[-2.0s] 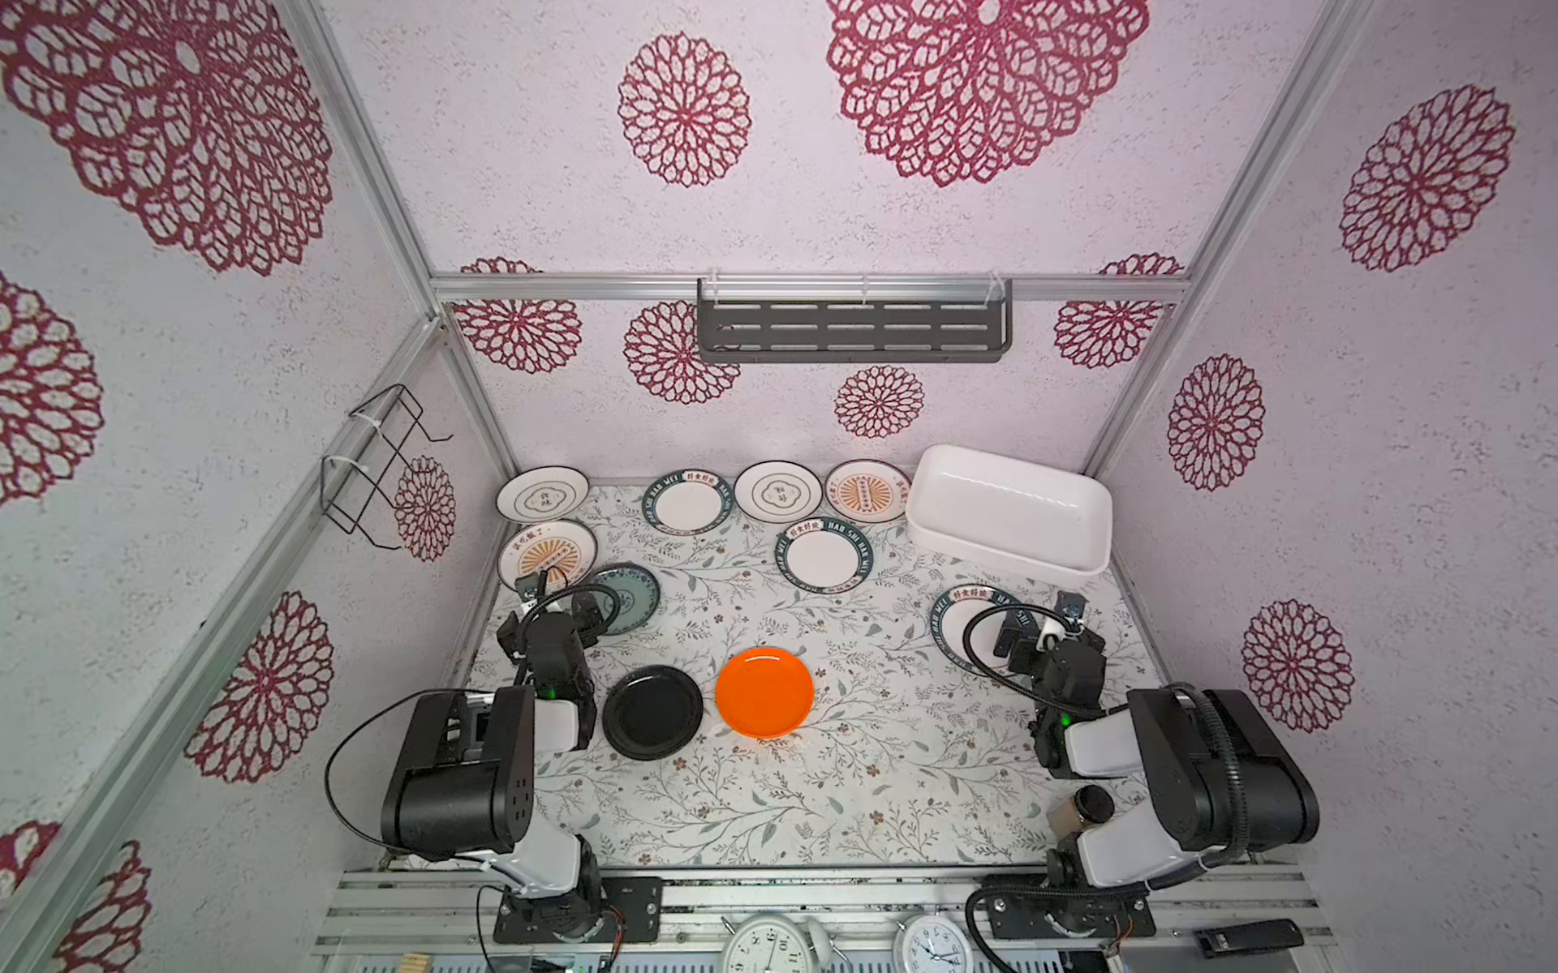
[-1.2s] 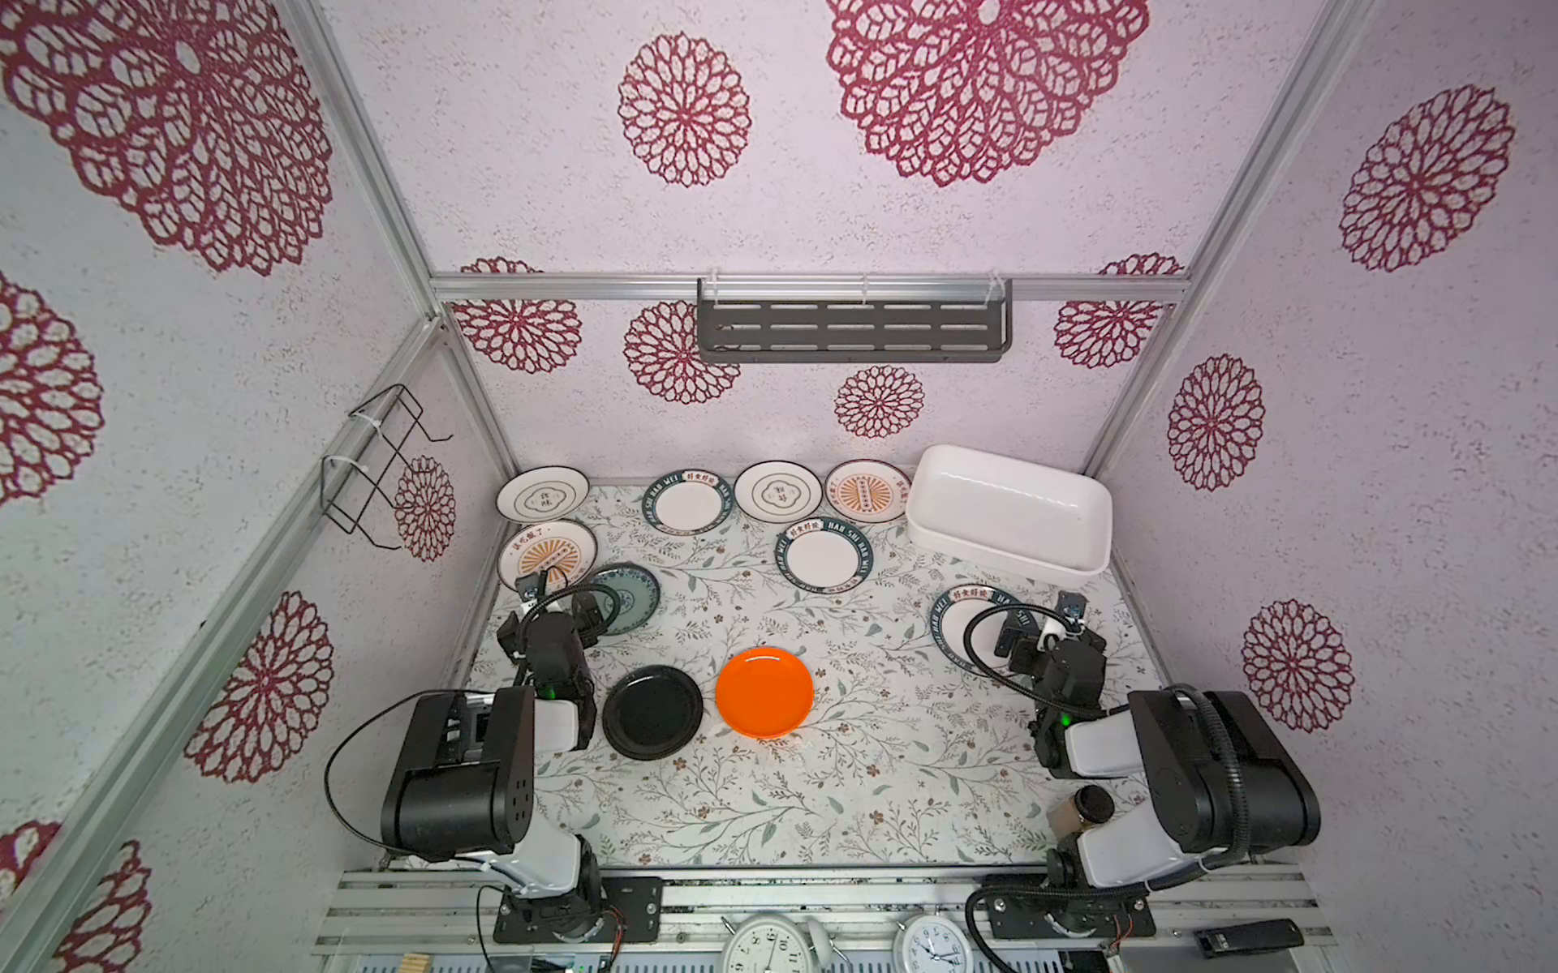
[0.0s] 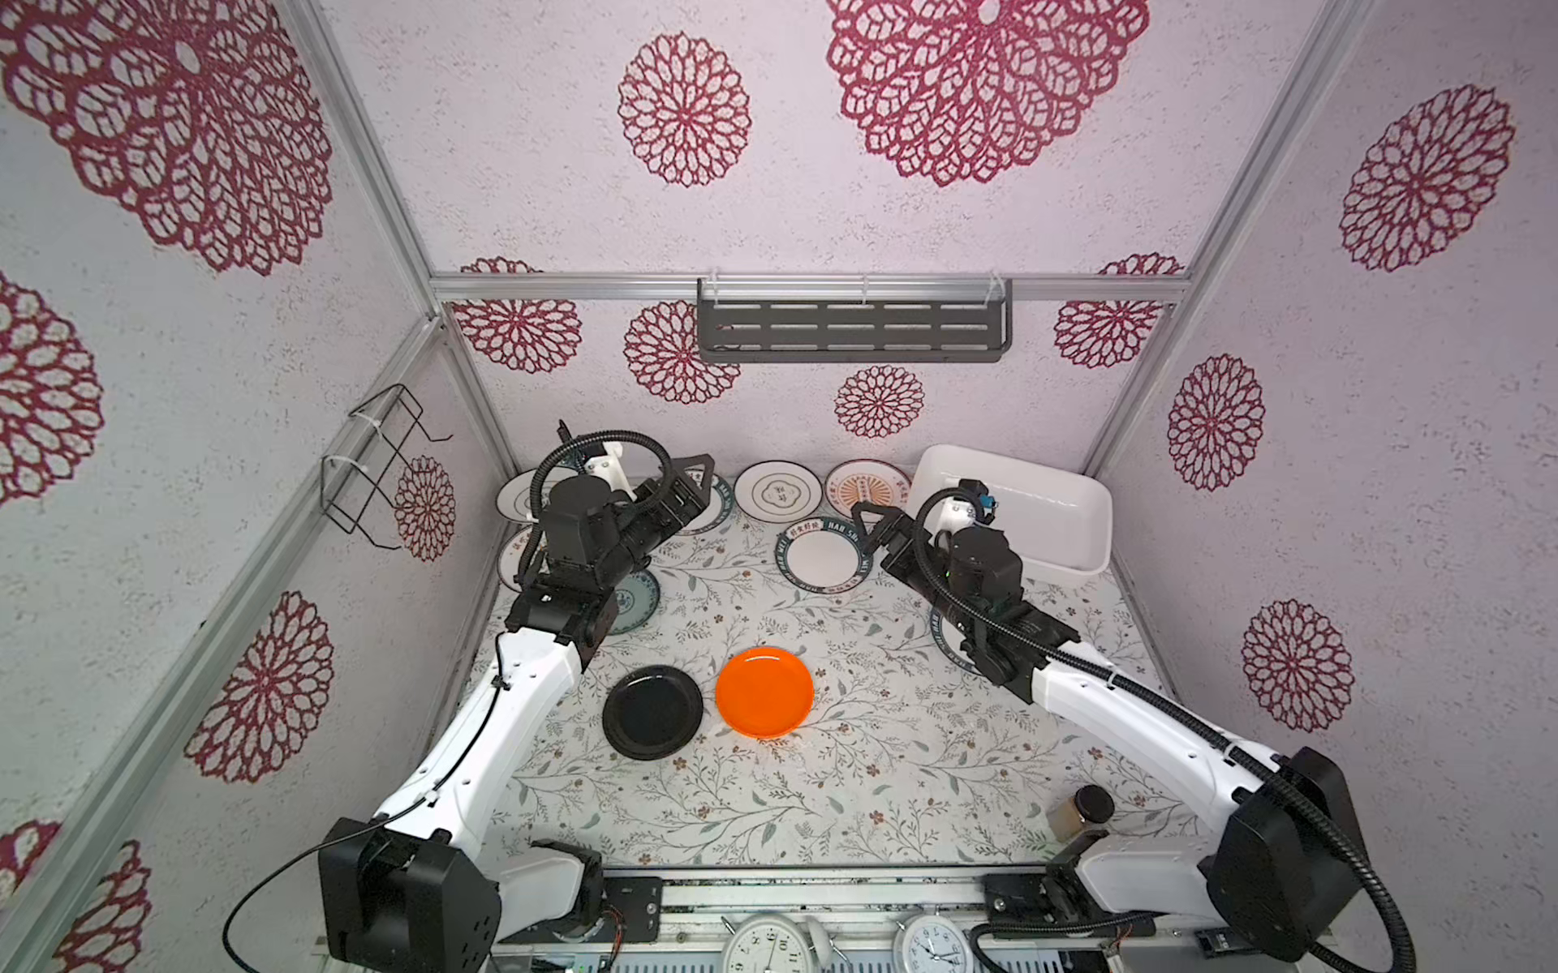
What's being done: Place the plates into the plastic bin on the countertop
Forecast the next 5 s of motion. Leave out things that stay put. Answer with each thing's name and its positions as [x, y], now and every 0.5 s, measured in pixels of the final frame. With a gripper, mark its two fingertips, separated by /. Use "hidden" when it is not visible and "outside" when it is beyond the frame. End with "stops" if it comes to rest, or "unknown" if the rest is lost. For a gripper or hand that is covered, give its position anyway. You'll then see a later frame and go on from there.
white plate with green lettered rim: [983, 630] [983, 630] [983, 630] [983, 630] [983, 630] [981, 608] [980, 575] [979, 542] [979, 515] [973, 508] [967, 504]
robot's left gripper: [671, 490]/[708, 459] [701, 482]/[744, 460] [780, 518]/[825, 513] [818, 507]/[860, 494] [824, 504]/[864, 489] [816, 514]/[857, 500] [798, 507]/[836, 490] [777, 492]/[813, 479] [743, 490]/[788, 476] [713, 505]/[760, 483] [707, 504]/[754, 478]
robot's right gripper: [854, 509]/[891, 536] [919, 536]/[958, 574] [1013, 605]/[1050, 656] [1026, 640]/[1048, 685] [1013, 649]/[1024, 673] [1008, 654]/[1008, 657] [1020, 641]/[1022, 644] [1019, 572]/[1020, 575] [1030, 509]/[1032, 511] [1018, 511]/[1020, 513] [1003, 514]/[1004, 516]

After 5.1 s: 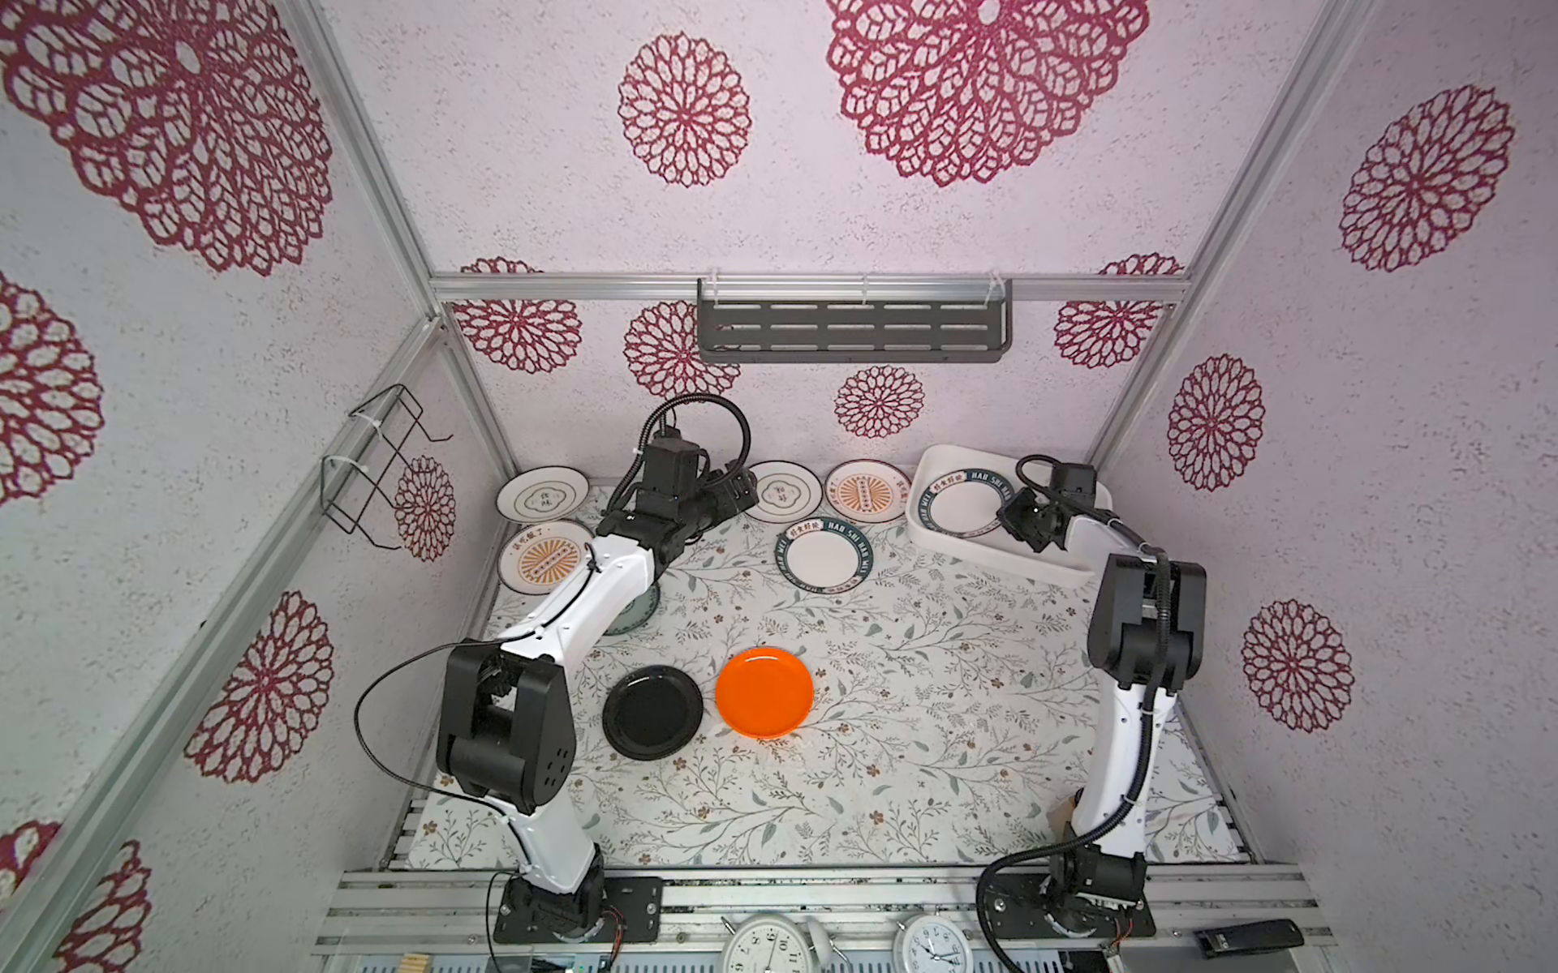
orange plate: [764, 691] [764, 691] [764, 691] [764, 691] [764, 691] [764, 691] [764, 691] [764, 691] [765, 690] [768, 687] [798, 619]
robot's left gripper: [707, 504]/[755, 478] [709, 505]/[757, 479] [712, 505]/[760, 480] [714, 503]/[763, 480] [691, 525]/[738, 501] [687, 587]/[737, 570] [699, 633]/[746, 614] [697, 641]/[744, 622] [688, 637]/[735, 615] [681, 631]/[727, 607] [673, 595]/[717, 568]
robot's right gripper: [1001, 515]/[1003, 517] [1005, 518]/[1007, 520] [1013, 523]/[1024, 536] [1007, 506]/[1035, 526] [944, 494]/[979, 508] [851, 607]/[887, 618] [815, 665]/[847, 673] [798, 681]/[819, 687] [797, 683]/[807, 685] [803, 684]/[805, 685] [836, 619]/[838, 619]

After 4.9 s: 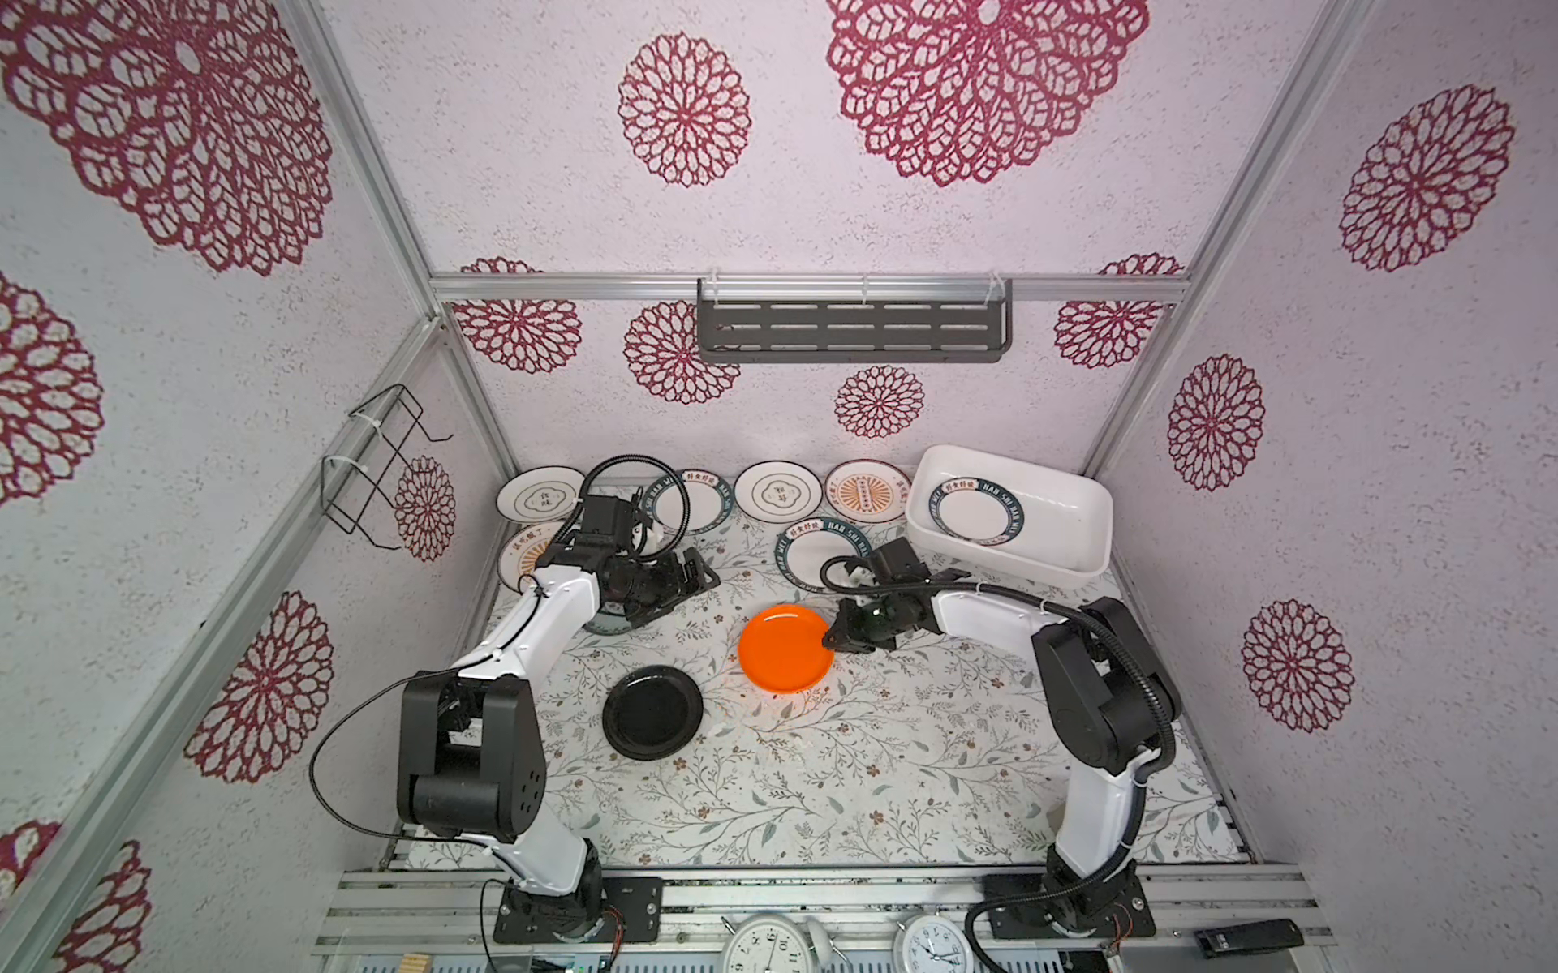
orange plate: [786, 647] [860, 535] [945, 482] [983, 487] [980, 500] [956, 487] [867, 496] [767, 595] [731, 618] stops
robot's left gripper: [674, 607]/[719, 582] [691, 528]/[729, 494] [726, 499]/[769, 468] [697, 483]/[740, 450] [694, 490]/[735, 455] [694, 492]/[735, 457] [681, 521]/[723, 487] [632, 549]/[673, 511] [618, 563]/[662, 524] [617, 562]/[661, 524] [655, 543]/[695, 509]
robot's right gripper: [824, 645]/[826, 645] [891, 514]/[893, 515] [976, 503]/[978, 505] [1015, 504]/[1016, 506] [1005, 515]/[1007, 517] [1000, 504]/[1001, 506] [894, 510]/[896, 511] [789, 597]/[791, 598] [763, 616]/[765, 617] [752, 609]/[778, 614] [854, 534]/[887, 552]

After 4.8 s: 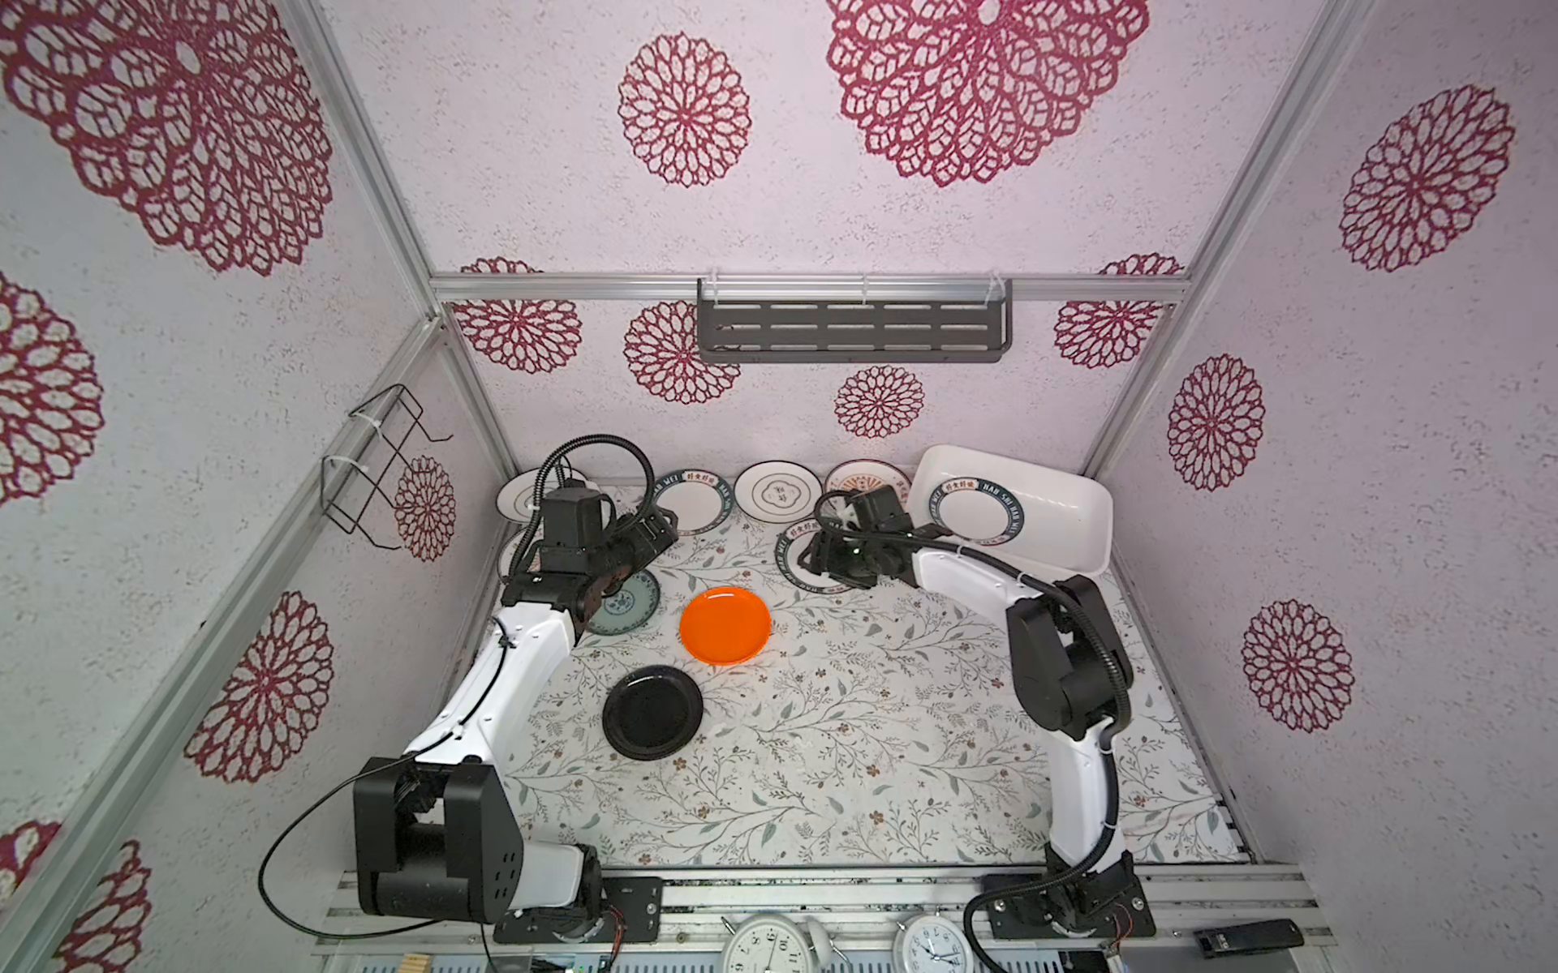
white plate with green lettered rim: [823, 555] [823, 555] [823, 555] [812, 550] [819, 558] [842, 541] [910, 491] [958, 483] [974, 504] stops
robot's left gripper: [633, 554]/[674, 517] [692, 507]/[732, 476] [700, 498]/[740, 468] [692, 509]/[734, 480] [685, 518]/[728, 490] [698, 519]/[743, 492] [739, 500]/[782, 474] [739, 486]/[779, 456] stops
robot's right gripper: [799, 561]/[831, 572] [879, 533]/[909, 556] [865, 549]/[887, 567] [854, 561]/[857, 564] [858, 564]/[860, 565] [879, 540]/[881, 542] [955, 507]/[956, 509] [1004, 500]/[1005, 501] [1014, 515]/[1015, 516] [1023, 518]/[1024, 520] [1018, 517]/[1031, 533]

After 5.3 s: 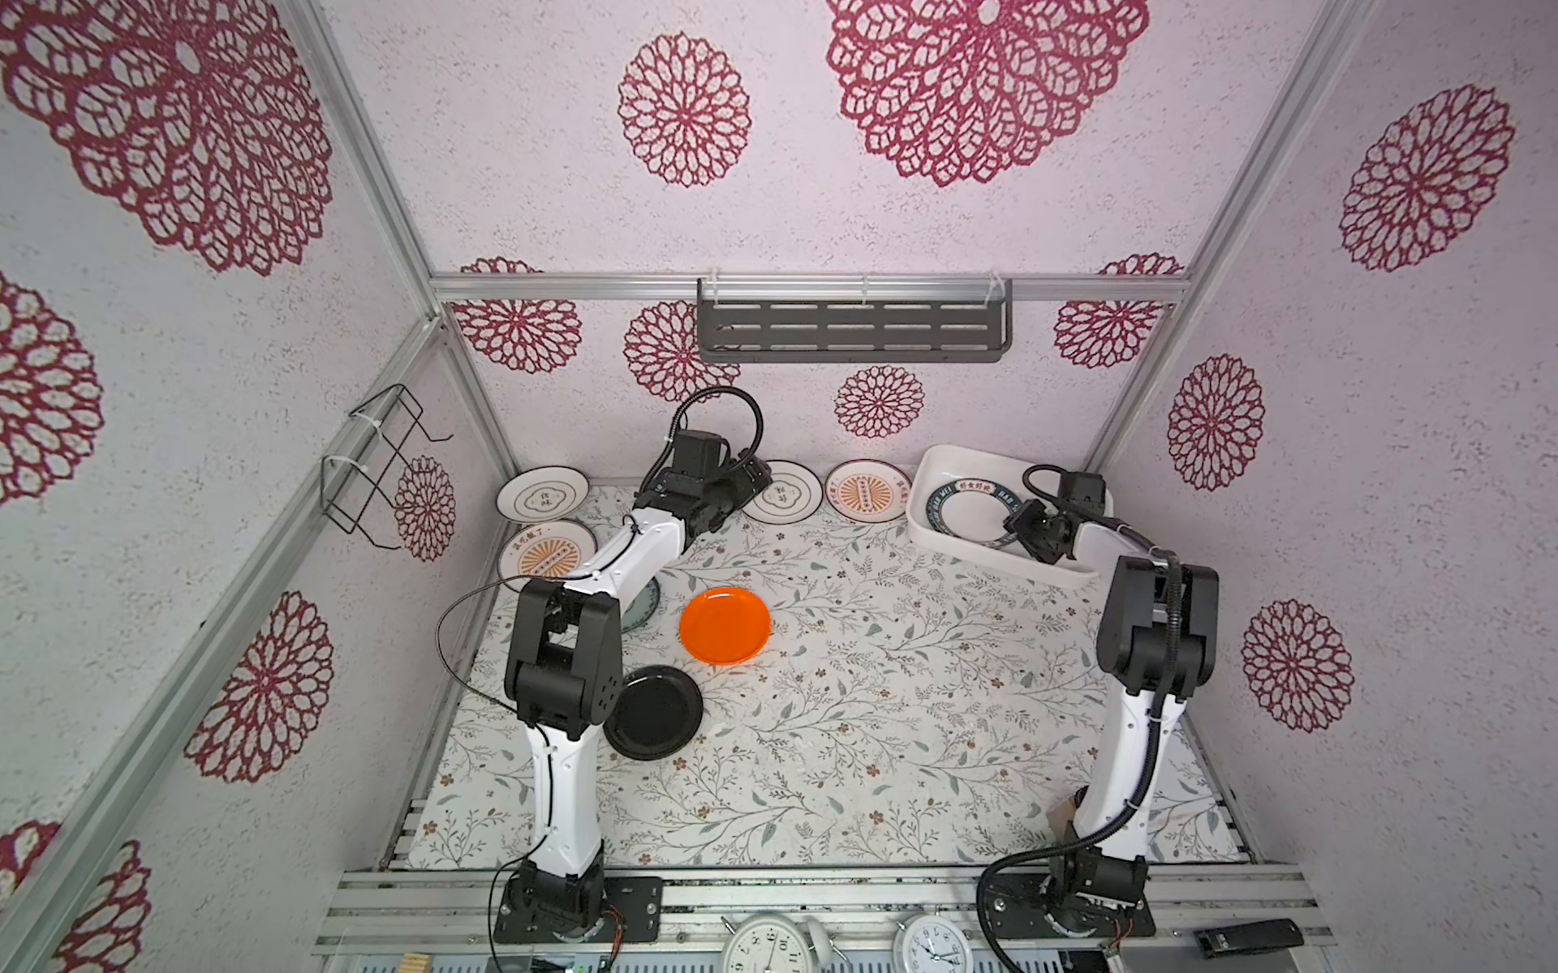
white plate with orange sunburst: [548, 555] [548, 555] [548, 555] [548, 555] [548, 555] [549, 554] [553, 553] [558, 540] [585, 513] [670, 500] [693, 495]
robot's left gripper: [731, 501]/[768, 467] [714, 520]/[753, 485] [626, 591]/[660, 547] [545, 633]/[570, 580] [538, 634]/[553, 580] [541, 607]/[548, 565] [546, 596]/[547, 584] [551, 595]/[551, 592] [566, 551]/[566, 548] [660, 540]/[661, 537] [670, 531]/[671, 528]
robot's right gripper: [1005, 519]/[1025, 539] [973, 492]/[1010, 512] [882, 490]/[926, 505] [782, 517]/[826, 532] [753, 488]/[797, 495] [770, 462]/[808, 474] [784, 450]/[818, 468] [786, 452]/[820, 471] [781, 480]/[815, 498] [745, 508]/[776, 521] [750, 512]/[783, 525]

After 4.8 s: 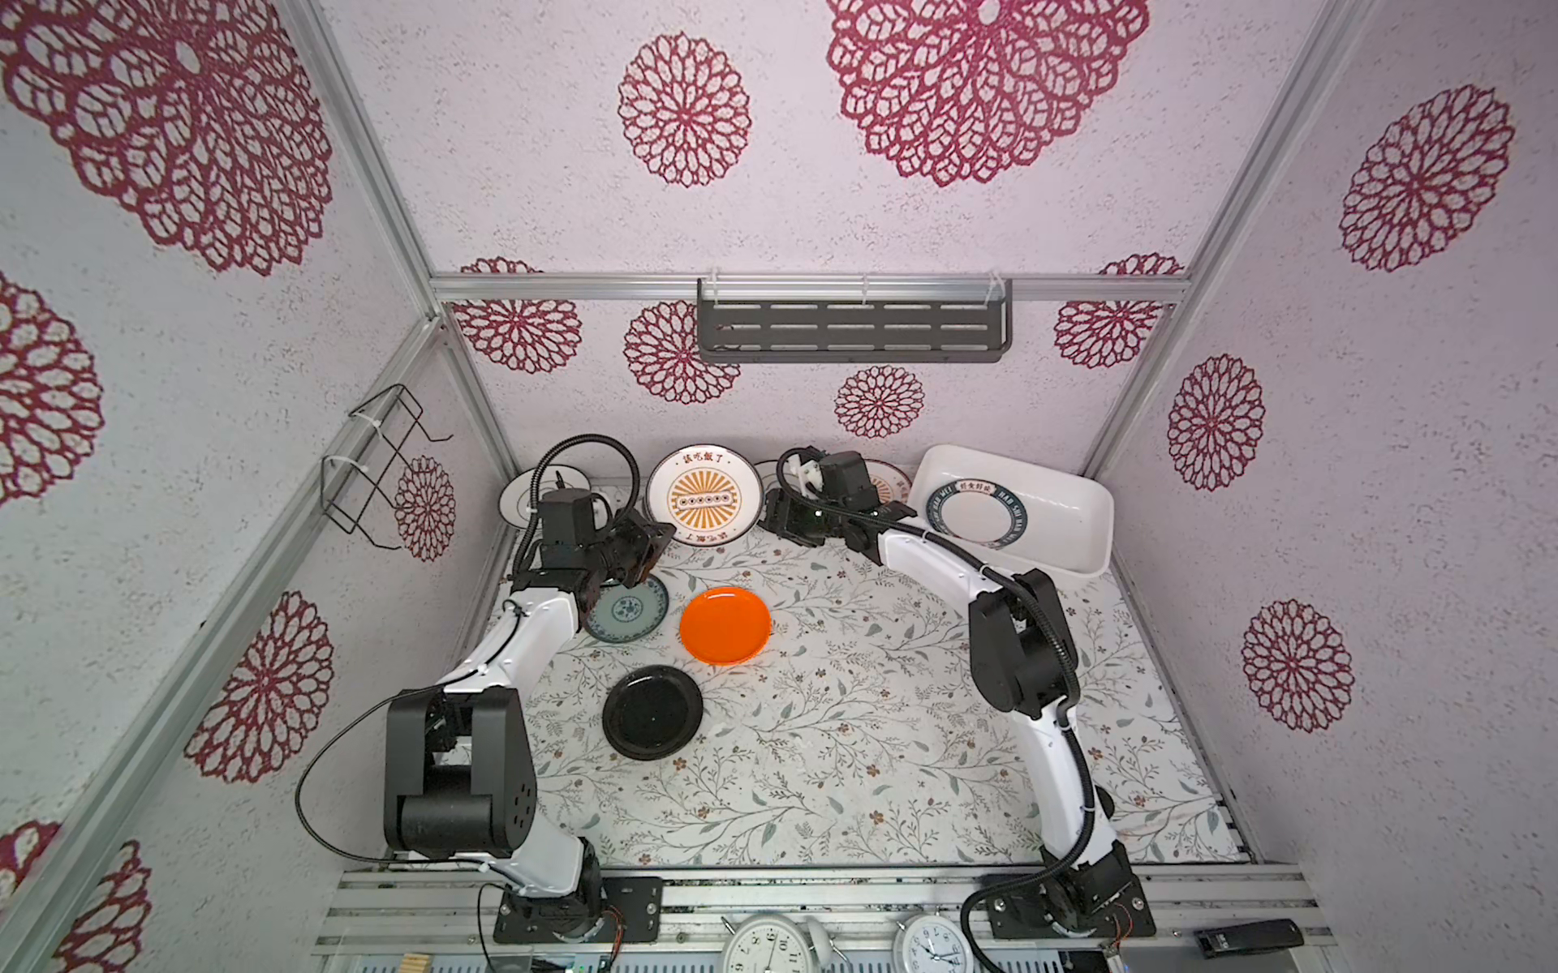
white plate with orange sunburst: [704, 494] [677, 496] [703, 491] [729, 486] [755, 482] [837, 484] [919, 485] [972, 488] [975, 496] stops
robot's left gripper: [673, 531]/[675, 528] [649, 534]/[650, 531] [683, 522]/[684, 519] [681, 528]/[689, 512] [657, 525]/[685, 486] [634, 510]/[669, 470] [637, 498]/[670, 456] [650, 489]/[681, 447] [654, 487]/[683, 445] [663, 507]/[692, 467] [661, 512]/[692, 473]
robot's right gripper: [745, 513]/[772, 524] [758, 497]/[791, 510] [759, 487]/[775, 495] [766, 488]/[768, 489] [802, 478]/[804, 480] [926, 466]/[928, 467] [1009, 482]/[1010, 484] [1006, 503]/[1008, 505] [1015, 505]/[1016, 507] [1008, 518]/[1017, 530] [1016, 501]/[1033, 520]

